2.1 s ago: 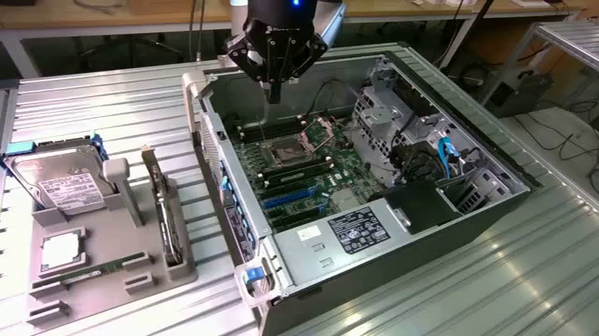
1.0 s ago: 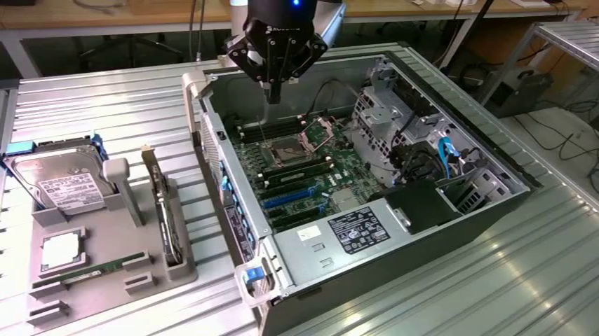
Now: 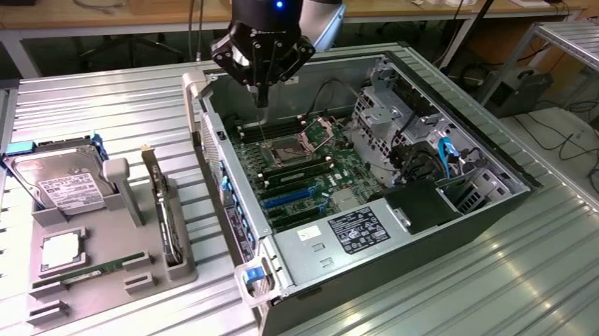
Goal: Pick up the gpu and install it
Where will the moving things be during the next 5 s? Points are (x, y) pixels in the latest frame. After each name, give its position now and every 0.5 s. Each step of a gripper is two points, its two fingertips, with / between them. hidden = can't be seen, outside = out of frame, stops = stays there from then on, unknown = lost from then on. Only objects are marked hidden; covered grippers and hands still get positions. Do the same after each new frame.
gripper: (260, 105)/(259, 105) (238, 113)/(238, 113) (224, 118)/(223, 119) (205, 127)/(204, 127) (185, 139)/(185, 139) (169, 151)/(169, 152) (158, 160)/(158, 160) (154, 171)/(154, 171) stops

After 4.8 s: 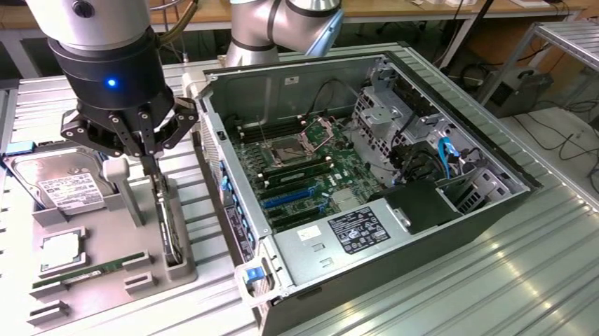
gripper: (154, 172)/(154, 172) (158, 171)/(150, 172) (166, 170)/(142, 174) (165, 175)/(137, 180) (164, 182)/(137, 187) (165, 186)/(139, 192) (167, 191)/(141, 197) (168, 196)/(143, 201) (170, 199)/(145, 205) (171, 203)/(146, 209) (172, 207)/(148, 212)

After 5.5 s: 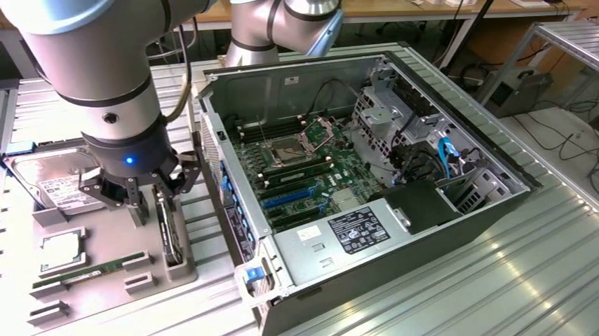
gripper: (174, 210)/(150, 215) (175, 213)/(151, 218) (175, 214)/(152, 219) (176, 215)/(152, 220) (176, 216)/(152, 221) (172, 217)/(156, 221) (170, 217)/(158, 220) (170, 217)/(158, 220) (171, 217)/(159, 220) (175, 215)/(164, 218) (176, 211)/(164, 214)

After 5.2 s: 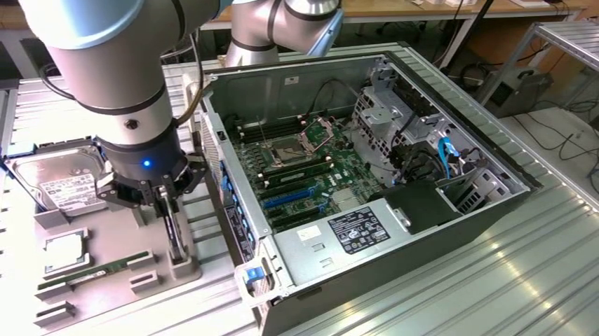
graphics card: (169, 208) (168, 201) (166, 191) (165, 183) (165, 174) (167, 164) (175, 152) (187, 141) (212, 139) (237, 136) (259, 136)
gripper: (175, 208)/(164, 212) (174, 202)/(162, 206) (171, 190)/(158, 194) (169, 181)/(156, 184) (170, 170)/(156, 174) (172, 157)/(157, 161) (179, 143)/(163, 147) (194, 133)/(177, 137) (217, 130)/(202, 133) (245, 125)/(231, 128) (269, 123)/(255, 125)

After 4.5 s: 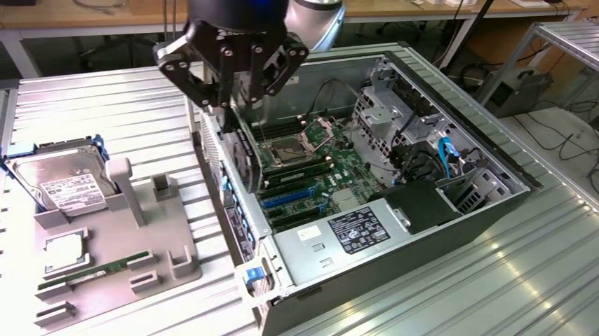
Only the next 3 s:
graphics card: (237, 136) (259, 136) (282, 136) (305, 137) (319, 139) (332, 140) (343, 139)
gripper: (245, 125)/(231, 128) (269, 123)/(255, 125) (289, 124)/(276, 127) (311, 126)/(299, 129) (327, 128)/(316, 131) (340, 128)/(330, 131) (348, 127)/(338, 129)

